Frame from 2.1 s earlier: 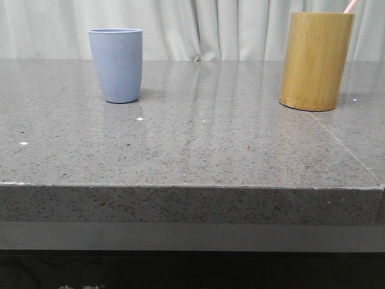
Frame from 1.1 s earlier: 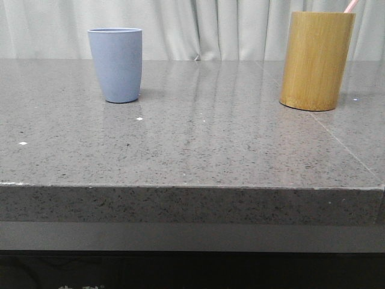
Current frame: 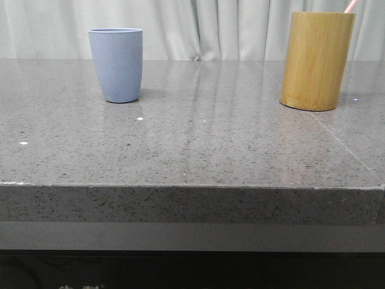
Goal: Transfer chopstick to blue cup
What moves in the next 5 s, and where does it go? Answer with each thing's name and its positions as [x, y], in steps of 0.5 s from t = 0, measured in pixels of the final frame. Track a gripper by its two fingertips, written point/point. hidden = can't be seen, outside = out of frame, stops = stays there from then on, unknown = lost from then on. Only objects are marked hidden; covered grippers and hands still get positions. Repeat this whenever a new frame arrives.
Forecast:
blue cup: [117, 64] [117, 64] [117, 64] [117, 64] [117, 64] [117, 63] [141, 58] [200, 47] [208, 60] [206, 65] [204, 67]
black gripper: outside outside outside [70, 25]/[112, 27] [78, 36]/[110, 36] [87, 42]/[102, 41] [114, 34]/[122, 34] [173, 22]/[182, 22] [182, 34]/[192, 36] [179, 24]/[195, 25] [175, 2]/[200, 3]

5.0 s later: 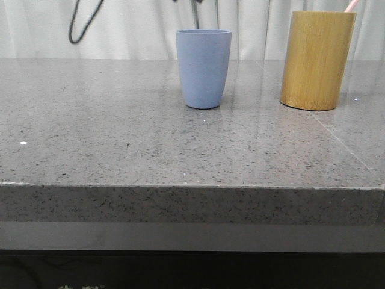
pink chopstick: [339, 24] [339, 24] [339, 24] [339, 24] [341, 22] hidden hidden [198, 14] [205, 18] [211, 22] [217, 25]

